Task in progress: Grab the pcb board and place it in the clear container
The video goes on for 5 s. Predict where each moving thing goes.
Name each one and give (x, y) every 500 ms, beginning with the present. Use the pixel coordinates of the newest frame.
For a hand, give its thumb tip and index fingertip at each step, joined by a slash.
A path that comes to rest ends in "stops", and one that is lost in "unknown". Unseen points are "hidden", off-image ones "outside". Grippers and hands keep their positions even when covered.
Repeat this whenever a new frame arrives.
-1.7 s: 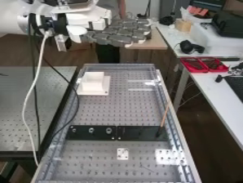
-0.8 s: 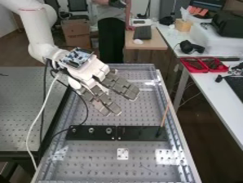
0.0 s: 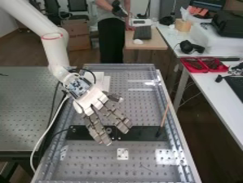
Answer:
five-fingered robot hand: (122, 100)/(131, 126) (122, 104)/(129, 129) (122, 109)/(127, 131) (123, 114)/(125, 134) (123, 118)/(124, 136) (123, 121)/(123, 137) (124, 122)/(124, 137) (125, 123)/(125, 136) (125, 125)/(125, 133) (125, 126)/(125, 135) (126, 125)/(126, 135)
human hand in black glove on the left: (126, 12)/(126, 17) (126, 14)/(126, 18) (126, 15)/(126, 20) (126, 17)/(126, 22) (127, 19)/(126, 24) (127, 20)/(127, 25) (127, 21)/(127, 25) (127, 21)/(127, 25) stops

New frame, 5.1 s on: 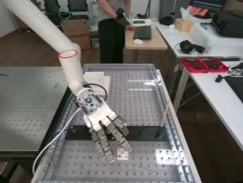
five-fingered robot hand: (126, 125)/(126, 134) (126, 125)/(126, 134) (126, 126)/(126, 133) (127, 126)/(126, 133) (127, 125)/(126, 130) (128, 124)/(127, 127) (133, 100)/(134, 103) (144, 78)/(154, 79) (149, 69)/(163, 68) (152, 70)/(165, 68) (154, 70)/(165, 70)
human hand in black glove on the left: (128, 22)/(128, 26) (128, 23)/(128, 26) (128, 23)/(128, 26) (129, 22)/(129, 25) (130, 21)/(130, 23) (131, 18)/(131, 21) (131, 9)/(133, 11) (130, 5)/(134, 7) (131, 5)/(135, 7) (132, 8)/(136, 10) (132, 9)/(136, 11)

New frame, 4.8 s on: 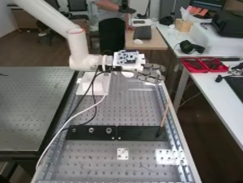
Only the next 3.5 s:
five-fingered robot hand: (154, 71)/(165, 69) (154, 70)/(165, 71) (153, 69)/(165, 73) (144, 59)/(163, 68) (121, 57)/(144, 67) (104, 57)/(128, 67) (97, 53)/(120, 61) (99, 51)/(122, 60)
human hand in black glove on the left: (132, 10)/(136, 11) (131, 8)/(136, 10) (131, 7)/(135, 9) (126, 1)/(130, 4) outside outside outside outside
bare human hand on the right: (127, 29)/(134, 30) (127, 29)/(135, 29) (127, 29)/(135, 29) (134, 31)/(140, 31) (134, 33)/(141, 33) (133, 32)/(142, 32) (126, 30)/(132, 31) (127, 30)/(133, 31)

